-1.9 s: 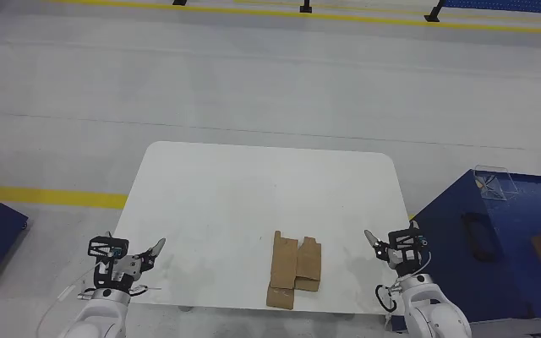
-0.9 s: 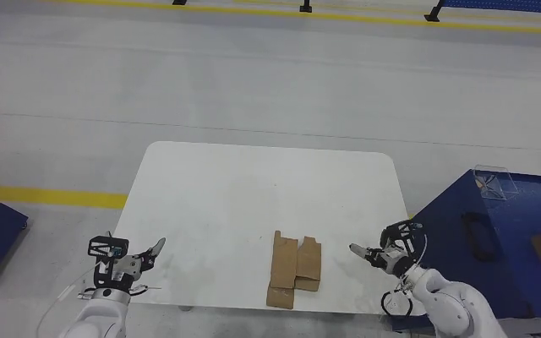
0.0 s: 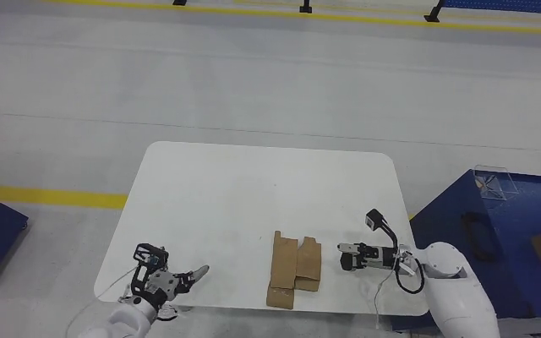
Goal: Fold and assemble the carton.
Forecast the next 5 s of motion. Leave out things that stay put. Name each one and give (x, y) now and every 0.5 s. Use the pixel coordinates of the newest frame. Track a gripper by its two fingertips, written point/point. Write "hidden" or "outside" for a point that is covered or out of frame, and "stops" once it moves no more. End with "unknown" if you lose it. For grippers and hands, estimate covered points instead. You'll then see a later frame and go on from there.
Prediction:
brown cardboard carton: (293, 268) (293, 268) (293, 268) (293, 268) (295, 252) (300, 227) (311, 226) (319, 225) (308, 203) (298, 180) (308, 191)
robot's left gripper: (166, 249)/(209, 267) (217, 254)/(210, 255) (240, 251)/(216, 236) (250, 257)/(230, 243) (251, 260)/(227, 248) (254, 264)/(226, 253) stops
robot's right gripper: (339, 245)/(341, 261) (325, 247)/(329, 268) (315, 252)/(325, 267) (302, 256)/(314, 272) (297, 253)/(301, 264) (305, 227)/(305, 227) (344, 238)/(344, 238) (351, 234)/(350, 235) (329, 205)/(329, 205) (299, 198)/(300, 198) (388, 175)/(388, 175)

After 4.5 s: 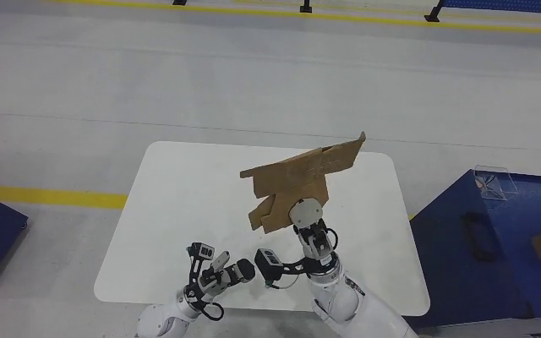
brown cardboard carton: (298, 180) (308, 191) (318, 202) (322, 214) (316, 229) (311, 243) (308, 238) (306, 227) (308, 219) (307, 227) (300, 251)
robot's left gripper: (254, 264)/(226, 253) (254, 264)/(226, 253) (254, 264)/(226, 253) (254, 264)/(226, 253) (254, 264)/(226, 253) (254, 264)/(226, 253) (254, 264)/(226, 253) (254, 264)/(226, 253) (254, 264)/(226, 253) (252, 241)/(223, 254) (284, 260)/(261, 280)
robot's right gripper: (299, 198)/(300, 198) (388, 175)/(388, 175) (362, 222)/(361, 222) (363, 213)/(363, 213) (366, 200)/(366, 199) (349, 245)/(349, 244) (357, 250)/(357, 250) (325, 224)/(325, 224) (326, 226)/(326, 225) (324, 226)/(324, 226) (318, 250)/(317, 250)

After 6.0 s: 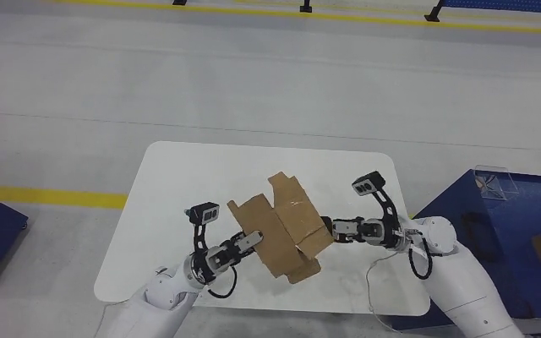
brown cardboard carton: (283, 228) (283, 190) (293, 191) (294, 198) (305, 215) (284, 259) (289, 261) (288, 263) (289, 250) (293, 243) (294, 243)
robot's left gripper: (263, 233)/(263, 233) (263, 200)/(262, 201) (281, 207)/(281, 208) (261, 202)/(254, 206) (215, 192)/(189, 210) (268, 221)/(260, 262) (274, 232)/(270, 266) (274, 235)/(265, 268) (260, 229)/(278, 268) (254, 241)/(282, 263) (249, 237)/(275, 253)
robot's right gripper: (338, 227)/(314, 231) (345, 228)/(321, 205) (331, 225)/(315, 211) (323, 213)/(323, 213) (311, 227)/(311, 227) (304, 262)/(304, 262) (309, 269)/(309, 269) (310, 266)/(310, 266) (310, 252)/(310, 252) (307, 252)/(307, 252) (305, 253)/(305, 253)

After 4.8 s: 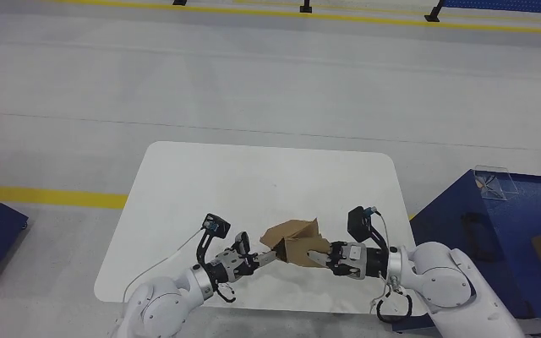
brown cardboard carton: (297, 242) (285, 245) (286, 244) (287, 245) (286, 247) (281, 246) (278, 246) (280, 248) (272, 249) (266, 245) (259, 225)
robot's left gripper: (250, 238)/(277, 255) (241, 235)/(269, 252) (254, 237)/(276, 248) (261, 237)/(276, 244) (251, 231)/(274, 244) (245, 230)/(270, 241) (248, 242)/(268, 243) (260, 245)/(275, 245) (270, 241)/(271, 241) (264, 230)/(264, 229) (273, 231)/(272, 230)
robot's right gripper: (306, 254)/(306, 253) (302, 254)/(303, 254) (299, 256)/(299, 256) (297, 256)/(297, 256) (295, 258)/(295, 258) (295, 254)/(295, 254) (298, 251)/(298, 251) (296, 256)/(296, 256) (297, 256)/(298, 254) (338, 223)/(336, 198) (337, 218)/(340, 193)

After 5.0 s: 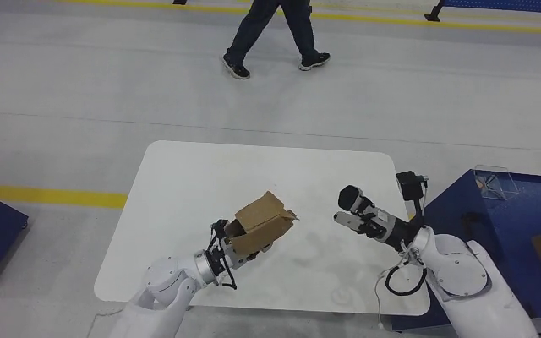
brown cardboard carton: (259, 225) (273, 233) (273, 230) (267, 224) (264, 222) (270, 231) (276, 246) (281, 252) (280, 252) (276, 248) (270, 234)
robot's left gripper: (273, 231)/(272, 230) (288, 241)/(288, 241) (284, 231)/(284, 231) (286, 233)/(286, 232) (284, 230)/(284, 229) (287, 237)/(287, 237) (295, 257)/(295, 257) (293, 257)/(293, 257) (294, 258)/(294, 258) (291, 255)/(291, 255) (284, 240)/(284, 240)
robot's right gripper: (337, 218)/(340, 193) (317, 207)/(339, 191) (299, 226)/(325, 208) (299, 219)/(321, 205) (293, 226)/(315, 207) (300, 215)/(324, 198) (288, 223)/(313, 204) (303, 209)/(325, 192) (292, 232)/(316, 210) (284, 233)/(307, 211) (303, 214)/(324, 198)

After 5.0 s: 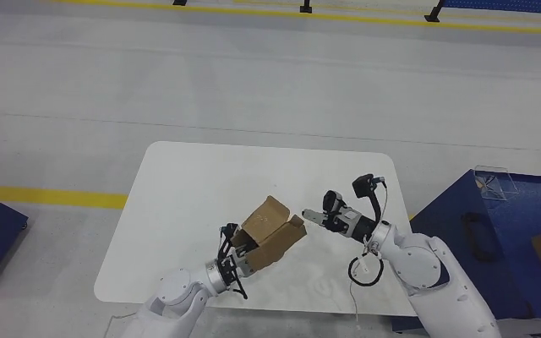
brown cardboard carton: (270, 234) (273, 235) (276, 238) (278, 241) (272, 240) (274, 239) (273, 241) (273, 243) stops
robot's left gripper: (284, 240)/(284, 240) (288, 240)/(288, 239) (290, 241)/(290, 240) (294, 245)/(293, 245) (291, 245)/(291, 244) (289, 244)/(289, 244) (290, 242)/(290, 242) (292, 245)/(292, 245) (292, 249)/(292, 249) stops
robot's right gripper: (303, 214)/(324, 198) (291, 226)/(317, 206) (292, 212)/(324, 191) (284, 210)/(320, 185) (275, 231)/(311, 200) (293, 209)/(329, 187) (290, 235)/(314, 218) (294, 226)/(317, 208) (289, 232)/(315, 210) (289, 226)/(315, 207) (285, 236)/(310, 217)

